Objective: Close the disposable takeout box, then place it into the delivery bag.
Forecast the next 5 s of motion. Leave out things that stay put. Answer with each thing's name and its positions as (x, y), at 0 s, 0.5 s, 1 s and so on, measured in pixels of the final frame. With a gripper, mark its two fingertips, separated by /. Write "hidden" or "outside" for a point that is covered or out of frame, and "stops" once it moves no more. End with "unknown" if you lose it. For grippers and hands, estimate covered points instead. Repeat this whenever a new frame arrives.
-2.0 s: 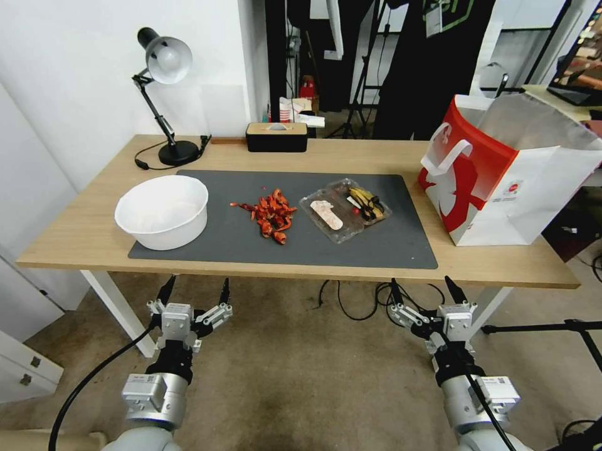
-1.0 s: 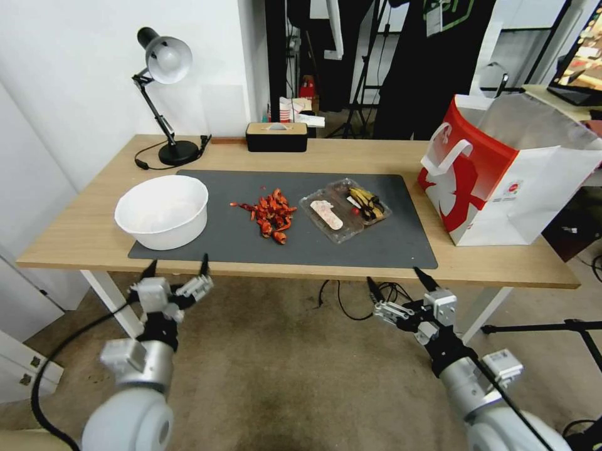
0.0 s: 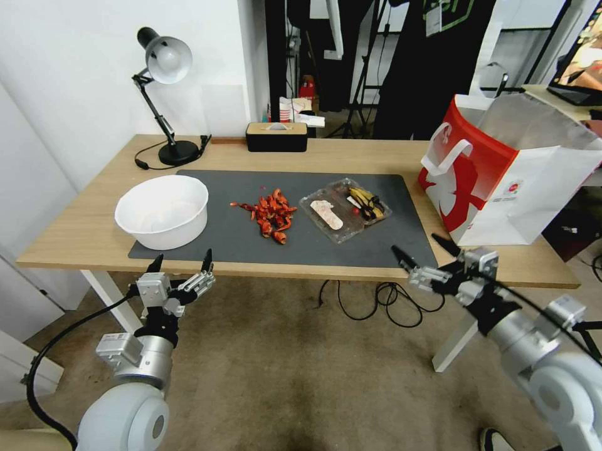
robot's left gripper: (163, 255)/(210, 250) (176, 250)/(222, 247) (174, 255)/(221, 252) (170, 258)/(218, 255) (169, 258)/(216, 255) (168, 259)/(215, 256) (165, 257)/(213, 254) (162, 256)/(211, 254) (158, 255)/(207, 252) (157, 254)/(207, 251) (161, 249)/(210, 247)
robot's right gripper: (436, 231)/(397, 243) (415, 223)/(379, 231) (380, 228)/(348, 224) (362, 230)/(332, 222) (359, 235)/(331, 223) (349, 237)/(321, 226) (341, 234)/(313, 224) (330, 227)/(302, 217) (321, 222)/(294, 213) (324, 228)/(296, 220) (344, 230)/(313, 234)

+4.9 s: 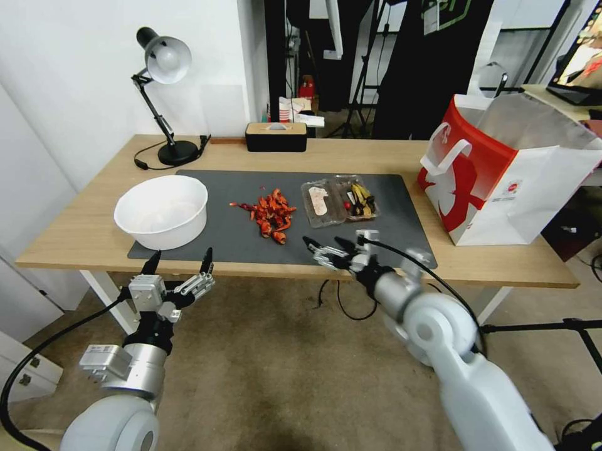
robot's left gripper: (160, 251)/(209, 249) (175, 247)/(223, 246) (182, 247)/(230, 246) (199, 215)/(243, 210) (263, 189)/(287, 165) (331, 191)/(360, 167) (328, 197)/(355, 171) (337, 224)/(366, 201) (331, 231)/(358, 209) (329, 231)/(356, 210) (322, 227)/(349, 207)
robot's right gripper: (334, 238)/(303, 235) (413, 206)/(373, 219) (434, 215)/(391, 225) (443, 219)/(399, 228) (458, 230)/(412, 236) (467, 240)/(420, 244) (465, 246)/(419, 249) (464, 244)/(419, 247) (462, 242)/(417, 245) (460, 245)/(415, 248) (458, 245)/(413, 247)

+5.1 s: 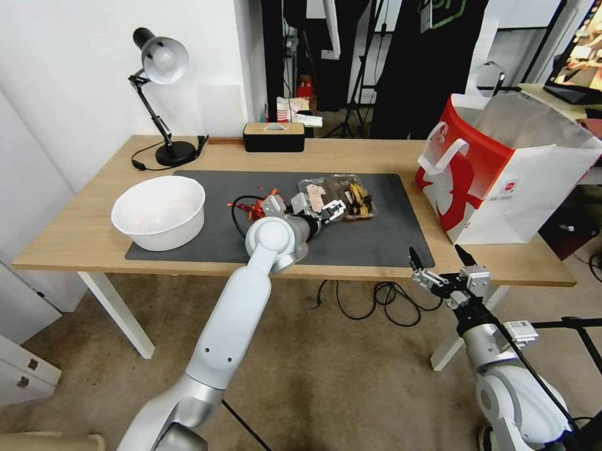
clear plastic takeout box: (336, 199) (340, 196) (352, 193) (354, 194) (356, 194) (356, 194) (357, 194) (357, 195) (355, 196) stops
robot's left gripper: (321, 226)/(347, 206) (315, 210)/(342, 190) (344, 191)/(373, 171) (343, 179)/(378, 170) (329, 152)/(359, 163) (344, 157)/(353, 167) (358, 172)/(358, 172) (360, 188)/(360, 188) (351, 194)/(351, 194) stops
robot's right gripper: (458, 244)/(413, 247) (456, 245)/(412, 247) (463, 248)/(418, 250) (455, 241)/(411, 244) (442, 229)/(401, 232) (450, 228)/(417, 220) (443, 223)/(418, 206) (429, 221)/(407, 204) (424, 212)/(402, 195) (414, 207)/(392, 188) (388, 208)/(365, 192)

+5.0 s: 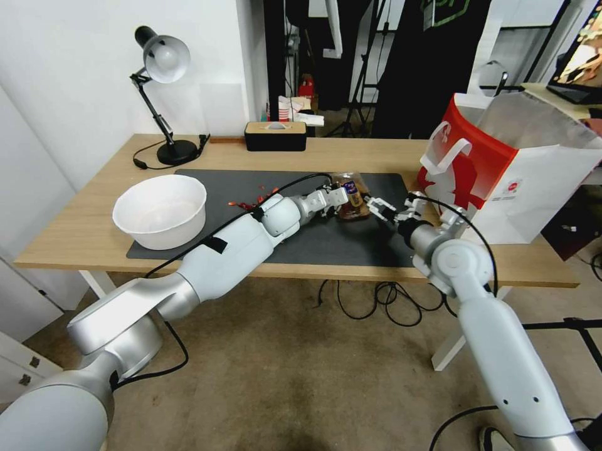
clear plastic takeout box: (351, 196) (350, 196) (349, 196) (348, 196) (349, 195) (350, 195) (348, 194) (346, 193) (345, 189) (345, 178) (345, 166)
robot's left gripper: (347, 195)/(347, 195) (347, 196)/(347, 196) (345, 197)/(345, 197) (344, 197)/(344, 197) (344, 195)/(344, 195) (340, 178)/(340, 178) (308, 154)/(308, 154) (230, 188)/(231, 188) (208, 205)/(215, 206) (206, 216)/(233, 220) (197, 224)/(236, 227)
robot's right gripper: (388, 208)/(365, 192) (381, 210)/(356, 196) (374, 210)/(351, 196) (365, 207)/(353, 200) (358, 205)/(357, 205) (360, 206)/(359, 205) (359, 204)/(357, 204) (357, 205)/(355, 204) (356, 202)/(355, 201) (356, 202)/(355, 201) (352, 197)/(350, 196)

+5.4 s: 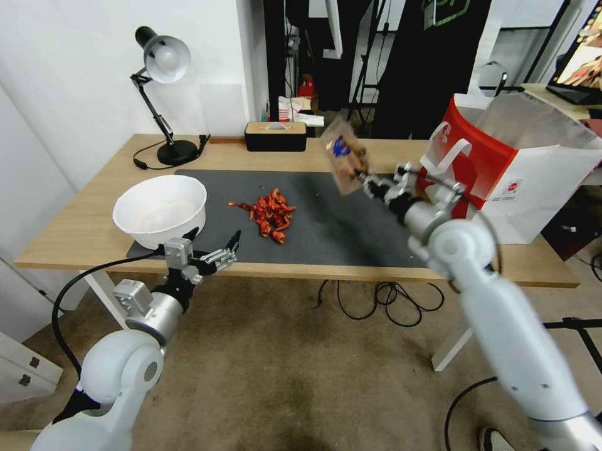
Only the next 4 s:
clear plastic takeout box: (345, 157) (402, 138) (459, 120) (505, 105) hidden hidden hidden hidden hidden
robot's left gripper: (199, 228)/(239, 231) (198, 226)/(239, 230) (213, 232)/(255, 235) (211, 241)/(253, 243) (211, 240)/(254, 243) (210, 240)/(253, 243) (204, 238)/(248, 240) (205, 238)/(248, 240) (199, 238)/(243, 240)
robot's right gripper: (361, 168)/(360, 167) (475, 62)/(474, 60) (566, 71)/(564, 70) (524, 121)/(521, 118) (536, 120)/(521, 103) (573, 73)/(546, 52) (536, 111)/(491, 113) (496, 186)/(448, 192) (452, 231)/(406, 238)

